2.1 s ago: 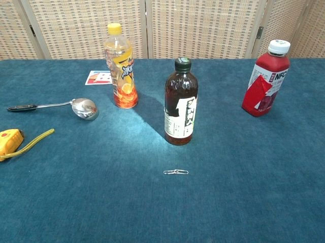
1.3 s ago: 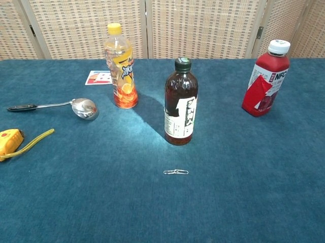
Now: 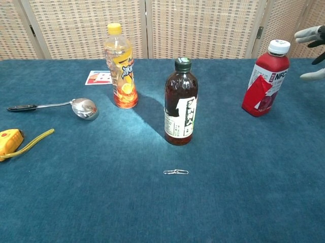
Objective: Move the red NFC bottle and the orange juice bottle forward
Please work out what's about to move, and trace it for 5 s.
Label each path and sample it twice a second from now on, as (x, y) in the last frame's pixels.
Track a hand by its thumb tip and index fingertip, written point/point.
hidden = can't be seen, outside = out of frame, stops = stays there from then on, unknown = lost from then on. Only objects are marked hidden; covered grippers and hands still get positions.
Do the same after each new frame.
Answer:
red NFC juice bottle: (266, 80) (266, 80) (266, 80) (268, 79) (272, 81) (273, 98) (266, 108) stops
right robot hand: (301, 77)/(296, 35) (278, 85)/(272, 46) (267, 92)/(257, 56) (265, 91)/(262, 60) (270, 95)/(268, 63) (273, 113)/(262, 80) (267, 124)/(243, 87) (281, 114)/(253, 60) outside outside outside

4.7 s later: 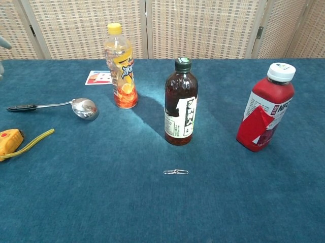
orange drink bottle with yellow cap: (121, 68) (121, 68) (121, 68) (121, 68) (121, 68) (124, 68) (120, 69) (120, 71) (112, 64) (96, 63) (85, 73)
left robot hand: (2, 77)/(11, 47) (45, 71)/(48, 48) (72, 74)/(73, 53) (103, 82)/(100, 49) (119, 83)/(115, 51) (132, 82)/(125, 53) (132, 79)/(124, 52) (132, 77)/(124, 51) (126, 72)/(116, 41) (111, 75)/(100, 38) (100, 86)/(90, 47)

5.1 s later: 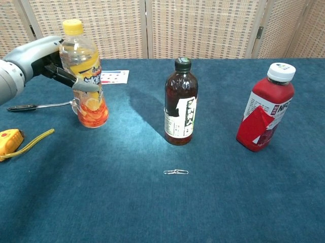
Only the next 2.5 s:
orange drink bottle with yellow cap: (84, 75) (84, 89) (83, 92) stops
left robot hand: (98, 89)/(88, 49) (97, 100)/(89, 63) (95, 104)/(86, 66) (87, 105)/(80, 62) (69, 111)/(67, 61) (40, 119)/(46, 63)

